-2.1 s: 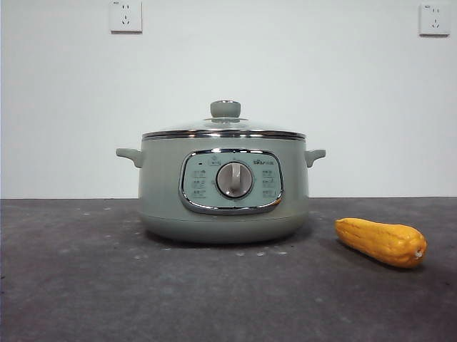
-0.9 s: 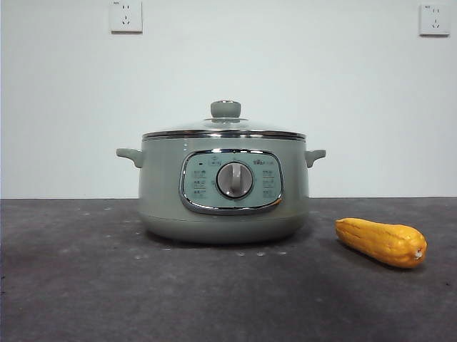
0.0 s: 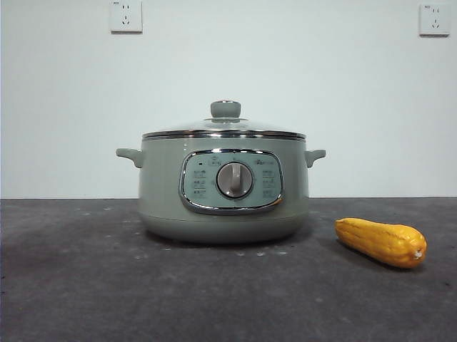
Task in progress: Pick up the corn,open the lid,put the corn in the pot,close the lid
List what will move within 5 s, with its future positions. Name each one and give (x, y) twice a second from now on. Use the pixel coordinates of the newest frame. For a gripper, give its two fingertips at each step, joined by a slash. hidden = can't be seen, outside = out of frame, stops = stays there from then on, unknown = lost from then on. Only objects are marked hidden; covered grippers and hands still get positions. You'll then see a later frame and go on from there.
yellow corn cob: (382, 242) (382, 242) (382, 242) (382, 242) (382, 242) (385, 225) hidden hidden hidden hidden hidden
left gripper: outside outside outside outside outside outside outside (174, 47)/(216, 18) (213, 108)/(253, 95) (213, 120)/(255, 115) (214, 116)/(244, 114)
right gripper: outside outside outside (376, 114)/(439, 122) (350, 222)/(406, 225) (363, 219)/(397, 214) outside outside outside outside outside

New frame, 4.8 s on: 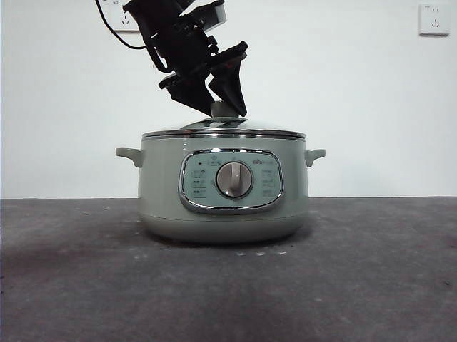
yellow corn cob: hidden hidden hidden (391, 8) (286, 46) hidden hidden hidden hidden hidden hidden
glass lid with green knob: (224, 124) (223, 122) (212, 63) (142, 9) (79, 4) hidden hidden hidden hidden (116, 12) (178, 54)
left gripper: (215, 117)/(244, 115) (213, 114)/(243, 112) (202, 49)/(233, 46) outside outside outside outside outside outside outside (188, 51)/(218, 48)
right gripper: outside outside outside outside (241, 51)/(264, 57) (219, 123)/(241, 126) (210, 168)/(232, 169) (195, 141)/(240, 145) outside outside outside

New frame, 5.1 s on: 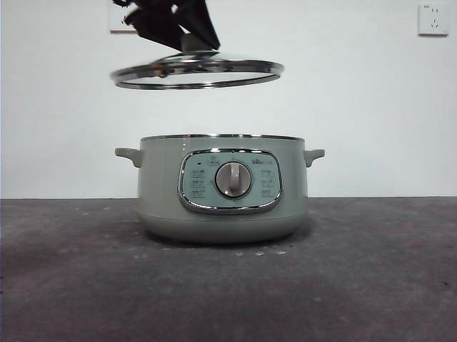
glass lid with green knob: (197, 67) (223, 108) (223, 120) (224, 121) stops
left gripper: (188, 51)/(218, 48) (213, 94)/(243, 92) (214, 109)/(244, 108) (215, 112)/(244, 111) (215, 117)/(244, 116) (214, 117)/(246, 115) (211, 115)/(249, 109) (181, 48)/(216, 31) outside outside outside

